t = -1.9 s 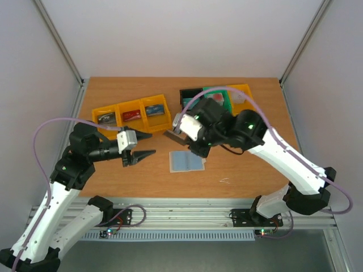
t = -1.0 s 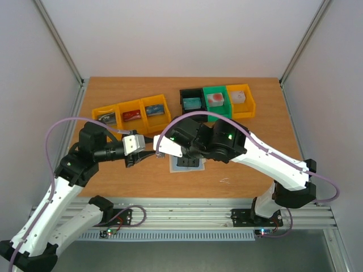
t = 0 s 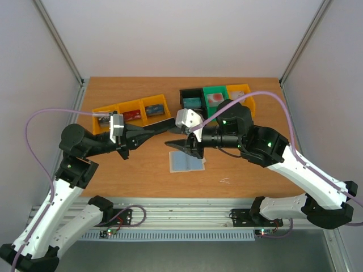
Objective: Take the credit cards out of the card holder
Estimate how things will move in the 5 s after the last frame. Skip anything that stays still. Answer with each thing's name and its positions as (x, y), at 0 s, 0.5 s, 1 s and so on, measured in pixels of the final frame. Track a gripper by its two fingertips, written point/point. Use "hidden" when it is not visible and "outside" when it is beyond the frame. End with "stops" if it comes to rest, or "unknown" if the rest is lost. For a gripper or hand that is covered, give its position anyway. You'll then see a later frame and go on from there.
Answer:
black credit card: (159, 126) (159, 126) (159, 126) (160, 136) (160, 146) (149, 137) hidden hidden (107, 121) stops
robot's left gripper: (156, 131)/(156, 131) (155, 131)/(155, 131) (155, 131)/(155, 131) (154, 135)/(157, 149) (157, 150)/(157, 150) (147, 139)/(147, 139) (106, 115)/(106, 115) (102, 113)/(102, 113) (105, 112)/(105, 112) (105, 108)/(105, 120) (105, 104)/(106, 120)
robot's right gripper: (166, 143)/(166, 130) (173, 131)/(174, 115) (170, 131)/(170, 131) (173, 143)/(173, 143) (168, 149)/(168, 149) (184, 142)/(187, 116) (198, 121)/(207, 97) (203, 113)/(211, 92) (201, 108)/(210, 87) stops

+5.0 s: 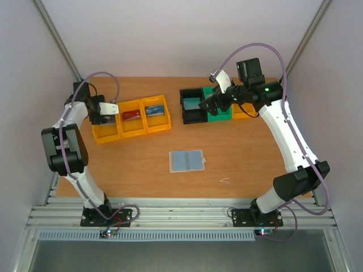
card holder with blue sleeves: (187, 161) (187, 161) (187, 161) (187, 161) (180, 160) (174, 157) (172, 136) (171, 125) (172, 127) stops
robot's left gripper: (105, 103)/(107, 119) (121, 97)/(127, 114) (139, 137)/(152, 137) (151, 162)/(164, 157) (169, 159)/(179, 156) (175, 160)/(176, 160) (177, 128)/(177, 129) (172, 122)/(172, 123) (173, 123)/(173, 124) (176, 127)/(176, 128) (175, 123)/(175, 124)
robot's right gripper: (201, 107)/(209, 85) (197, 90)/(210, 74) (192, 109)/(209, 105) (190, 158)/(202, 154) (188, 159)/(194, 157) (179, 156)/(183, 155) (191, 128)/(196, 118) (191, 131)/(193, 119) (194, 131)/(196, 119) (189, 135)/(190, 121) (177, 134)/(178, 128)

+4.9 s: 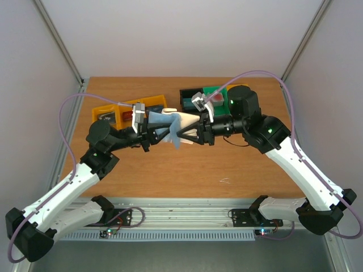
card holder with blue sleeves: (174, 128) (173, 128) (170, 129) (183, 131) (164, 147) (177, 163) (183, 167) stops
robot's left gripper: (175, 124)/(175, 125) (175, 122)/(175, 123) (171, 125)/(172, 126) (158, 124)/(167, 129) (131, 137)/(144, 138) (127, 136)/(141, 137) (113, 134)/(135, 134) (95, 134)/(118, 132) (93, 140)/(114, 136) (100, 128)/(120, 125) (105, 125)/(125, 124)
robot's right gripper: (178, 136)/(178, 128) (178, 127)/(178, 127) (177, 144)/(178, 131) (188, 130)/(188, 130) (170, 152)/(171, 152) (187, 164)/(193, 164) (211, 139)/(229, 134) (245, 120)/(268, 118) (243, 131)/(264, 129) (238, 129)/(258, 125) (237, 124)/(257, 119)

